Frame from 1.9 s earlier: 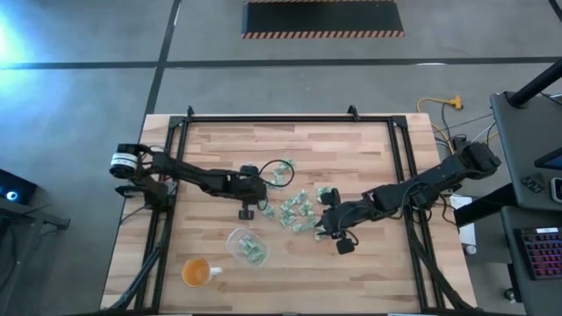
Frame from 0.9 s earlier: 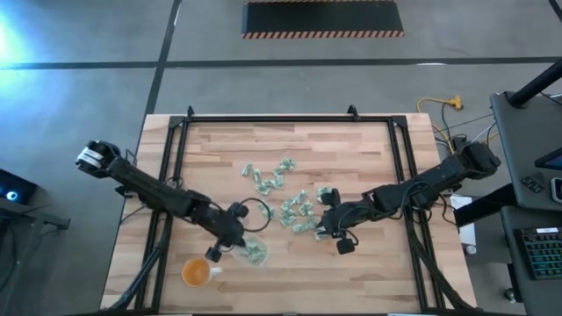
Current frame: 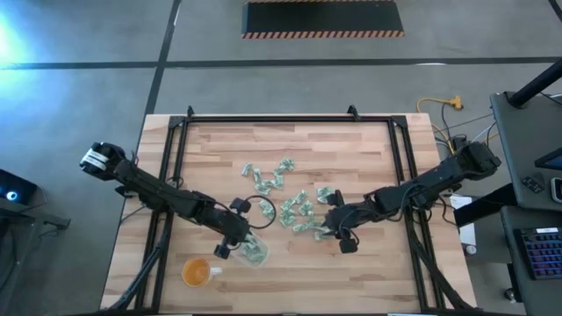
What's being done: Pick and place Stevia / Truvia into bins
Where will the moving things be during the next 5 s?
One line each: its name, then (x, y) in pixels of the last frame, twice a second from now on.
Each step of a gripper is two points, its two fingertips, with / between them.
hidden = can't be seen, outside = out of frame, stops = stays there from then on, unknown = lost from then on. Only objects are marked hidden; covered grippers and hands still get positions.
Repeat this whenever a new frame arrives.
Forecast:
green sweetener packet: (321, 235) (321, 235) (313, 239) (306, 243) (294, 247) (274, 249) (254, 251) (257, 252) stops
robot's left gripper: (252, 235)/(249, 240) (252, 233)/(249, 239) (250, 233)/(248, 239) (249, 210)/(249, 217) (245, 202)/(245, 208) (238, 191)/(239, 197) stops
robot's right gripper: (323, 234)/(322, 227) (325, 237)/(323, 230) (323, 234)/(323, 233) (318, 238)/(318, 238) (293, 244)/(293, 244) (259, 255)/(259, 255) (256, 248)/(256, 248) (265, 250)/(261, 243) (284, 245)/(280, 239) (299, 237)/(297, 231) (297, 229)/(296, 225)

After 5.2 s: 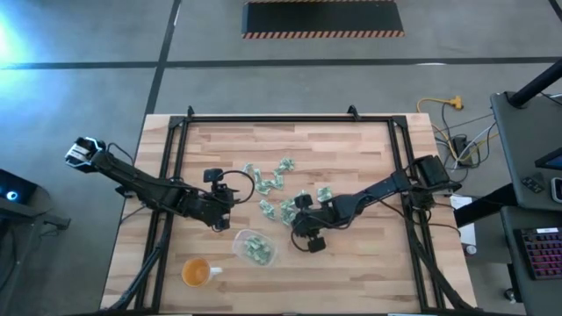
robot's right gripper: (297, 228)/(296, 225) (300, 225)/(299, 221) (299, 224)/(299, 224) (287, 240)/(287, 240) (287, 247)/(287, 246) (286, 254)/(282, 246) (283, 254)/(279, 246) (283, 253)/(279, 245) (281, 253)/(278, 245) (281, 248)/(280, 247) (285, 237)/(285, 237)

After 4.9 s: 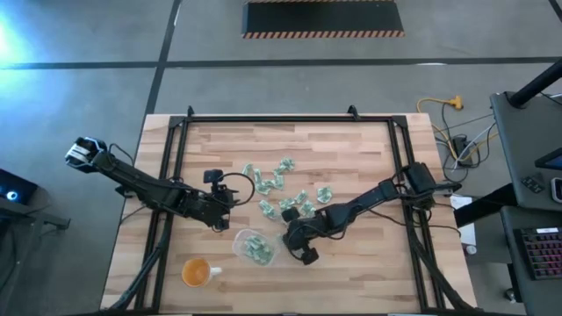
green sweetener packet: (283, 239) (284, 220) (271, 250) (265, 250) (261, 248) stops
robot's left gripper: (238, 192)/(239, 198) (238, 192)/(239, 198) (238, 192)/(239, 198) (238, 192)/(239, 198) (238, 192)/(239, 198) (238, 192)/(239, 198) (238, 182)/(240, 187) (241, 159)/(243, 164) (244, 162)/(246, 167) (251, 166)/(252, 171) (250, 170)/(250, 171)
robot's right gripper: (285, 241)/(285, 241) (282, 219)/(282, 219) (273, 252)/(273, 252) (269, 253)/(269, 253) (263, 249)/(263, 249) (264, 250)/(263, 247) (274, 238)/(272, 231) (294, 234)/(293, 229) (303, 235)/(302, 231) stops

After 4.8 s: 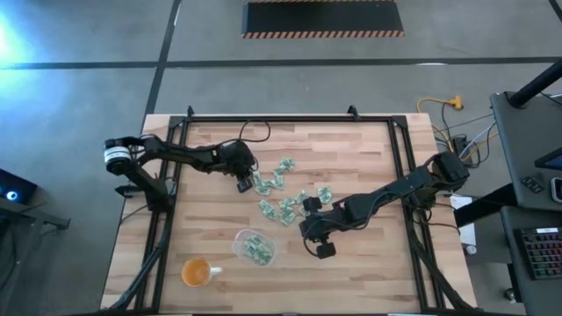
green sweetener packet: hidden hidden hidden hidden hidden hidden hidden hidden hidden (285, 232) (270, 244)
robot's left gripper: (250, 169)/(251, 171) (245, 170)/(245, 171) (250, 195)/(250, 195) (252, 241)/(252, 241) (257, 240)/(257, 241) (261, 233)/(258, 240) (261, 233)/(257, 240) (260, 233)/(257, 240) (260, 233)/(257, 240) (246, 224)/(244, 230) (243, 194)/(243, 201)
robot's right gripper: (305, 235)/(304, 231) (309, 231)/(309, 228) (315, 227)/(314, 224) (316, 227)/(316, 224) (319, 226)/(319, 224) (315, 229)/(314, 223) (317, 228)/(317, 218) (319, 228)/(318, 223) (314, 226)/(314, 226) (283, 231)/(283, 231) (269, 245)/(269, 245)

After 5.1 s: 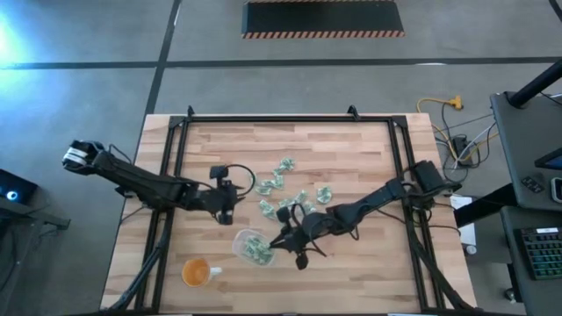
robot's left gripper: (244, 188)/(245, 195) (251, 181)/(252, 187) (256, 182)/(257, 188) (258, 178)/(258, 184) (257, 181)/(258, 187) (254, 176)/(255, 182) (253, 175)/(254, 181) (253, 177)/(254, 183) (253, 180)/(254, 182) (252, 180)/(252, 181) (252, 218)/(252, 219)
robot's right gripper: (267, 246)/(267, 246) (261, 252)/(260, 249) (284, 246)/(281, 239) (304, 241)/(302, 235) stops

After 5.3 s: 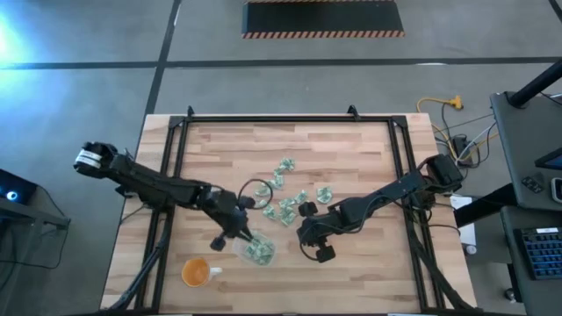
green sweetener packet: hidden hidden hidden hidden hidden hidden hidden (273, 244) (261, 251) stops
robot's left gripper: (252, 239)/(252, 240) (257, 238)/(255, 241) (259, 234)/(256, 239) (257, 226)/(254, 232) (257, 225)/(254, 231) (257, 225)/(254, 231) (252, 218)/(250, 224) (249, 203)/(249, 209) (248, 188)/(248, 194) (247, 188)/(248, 194) (256, 186)/(257, 192)
robot's right gripper: (303, 239)/(302, 236) (305, 239)/(304, 236) (311, 221)/(310, 219) (310, 215)/(310, 211) (311, 216)/(311, 210) (311, 213)/(311, 213) (299, 220)/(299, 220) (275, 243)/(275, 243) (263, 250)/(263, 250) (264, 250)/(262, 245) (299, 232)/(298, 225)

